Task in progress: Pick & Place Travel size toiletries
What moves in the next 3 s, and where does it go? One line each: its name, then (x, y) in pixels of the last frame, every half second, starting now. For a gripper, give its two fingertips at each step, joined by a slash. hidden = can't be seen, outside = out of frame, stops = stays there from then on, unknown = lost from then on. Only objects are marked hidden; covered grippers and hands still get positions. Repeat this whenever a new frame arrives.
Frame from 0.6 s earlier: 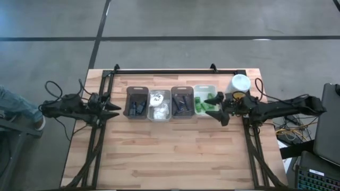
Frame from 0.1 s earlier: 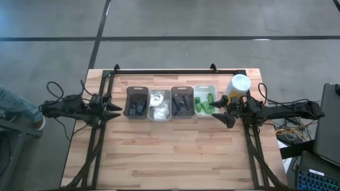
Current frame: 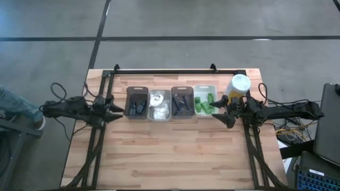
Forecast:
robot's left gripper: (125, 110)/(123, 115) (134, 117)/(133, 122) (135, 113)/(134, 117) stops
robot's right gripper: (211, 114)/(209, 105) (209, 115)/(209, 106) (208, 112)/(210, 103) (208, 112)/(210, 103) (214, 107)/(215, 98) (218, 104)/(218, 95) (218, 106)/(218, 96)

